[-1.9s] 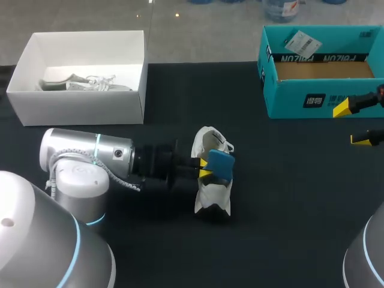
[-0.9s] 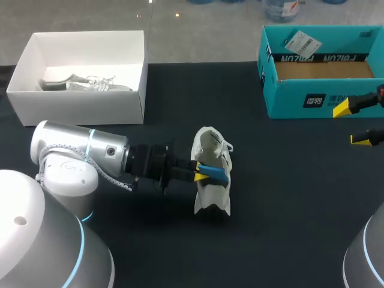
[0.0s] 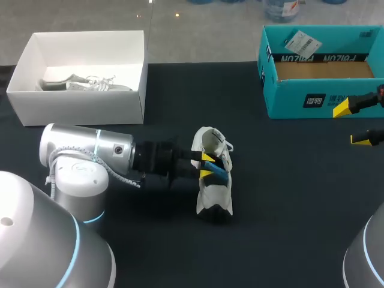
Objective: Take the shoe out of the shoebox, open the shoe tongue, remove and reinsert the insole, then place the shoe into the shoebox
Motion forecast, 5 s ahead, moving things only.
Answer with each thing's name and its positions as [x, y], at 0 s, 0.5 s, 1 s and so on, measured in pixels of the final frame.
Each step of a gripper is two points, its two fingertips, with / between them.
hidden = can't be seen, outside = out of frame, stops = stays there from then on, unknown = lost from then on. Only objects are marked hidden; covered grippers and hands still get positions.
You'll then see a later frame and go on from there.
robot's left gripper: [214, 164]/[213, 171] [209, 167]/[207, 182] [209, 171]/[208, 172] [212, 168]/[212, 170] [212, 166]/[211, 178] [209, 176]/[209, 177] [212, 169]/[212, 170] [214, 165]/[212, 180] [212, 179]/[212, 180] [214, 179]/[214, 180] [213, 166]/[210, 182]

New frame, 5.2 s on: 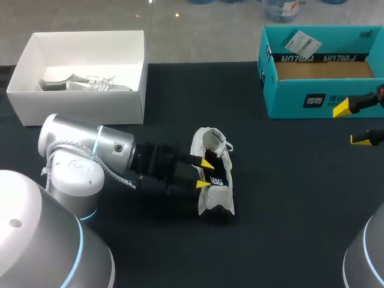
robot's left gripper: [212, 170]/[210, 184] [209, 172]/[209, 172] [206, 163]/[205, 164] [202, 164]/[201, 164] [204, 164]/[204, 164] [215, 173]/[214, 174] [213, 182]/[212, 182] [214, 189]/[213, 189] [214, 186]/[214, 186] [216, 199]/[216, 199] [218, 194]/[218, 194]

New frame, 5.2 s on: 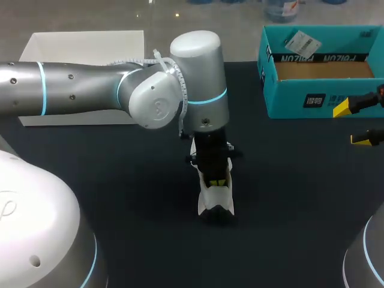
robot's left gripper: [220, 187]/[219, 187] [217, 191]/[216, 191] [213, 194]/[212, 194] [214, 205]/[214, 205] [220, 190]/[219, 190] [221, 171]/[220, 171] [219, 162]/[218, 163] [223, 161]/[208, 163] [231, 157]/[201, 162] [233, 155]/[202, 159] [233, 150]/[202, 155]

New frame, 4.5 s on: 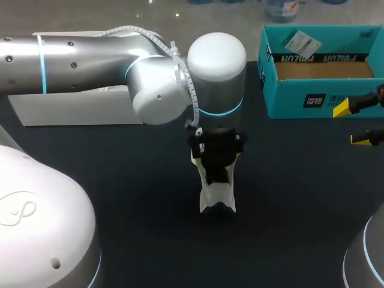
robot's left gripper: [233, 155]/[202, 159] [233, 150]/[202, 155] [231, 120]/[201, 127] [218, 118]/[211, 119] [208, 134]/[207, 134] [207, 145]/[207, 145] [212, 139]/[212, 139] [207, 151]/[206, 151] [209, 143]/[208, 143] [210, 156]/[210, 157] [213, 152]/[212, 152]

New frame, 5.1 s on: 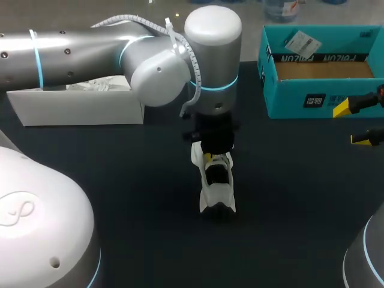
white sneaker: [214, 172] [214, 172] [214, 172] [214, 172] [214, 172] [214, 172] [214, 172] [214, 172] [214, 171] [214, 170] [213, 154]
robot's left gripper: [211, 156]/[210, 156] [216, 151]/[216, 151] [212, 149]/[212, 149] [205, 156]/[205, 156] [211, 161]/[211, 161] [212, 166]/[210, 179] [215, 175]/[212, 203] [220, 181]/[219, 208] [220, 189]/[221, 216] [219, 201]/[219, 212] [217, 194]/[217, 199]

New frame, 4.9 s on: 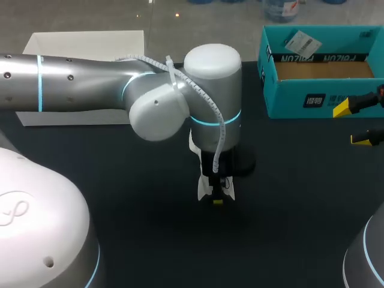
white sneaker: [212, 159] [216, 133] [214, 110] [211, 86] [185, 50] [134, 26] [103, 14] [85, 9] [67, 5] [51, 2] [44, 1]
robot's left gripper: [218, 197]/[218, 202] [218, 170]/[218, 175] [211, 137]/[209, 142] [210, 132]/[209, 137] [179, 90]/[177, 95] [128, 61]/[126, 65] [82, 40]/[81, 44] [54, 30]/[52, 33] [54, 29]/[53, 32] [45, 26]/[44, 29] [41, 22]/[40, 26]

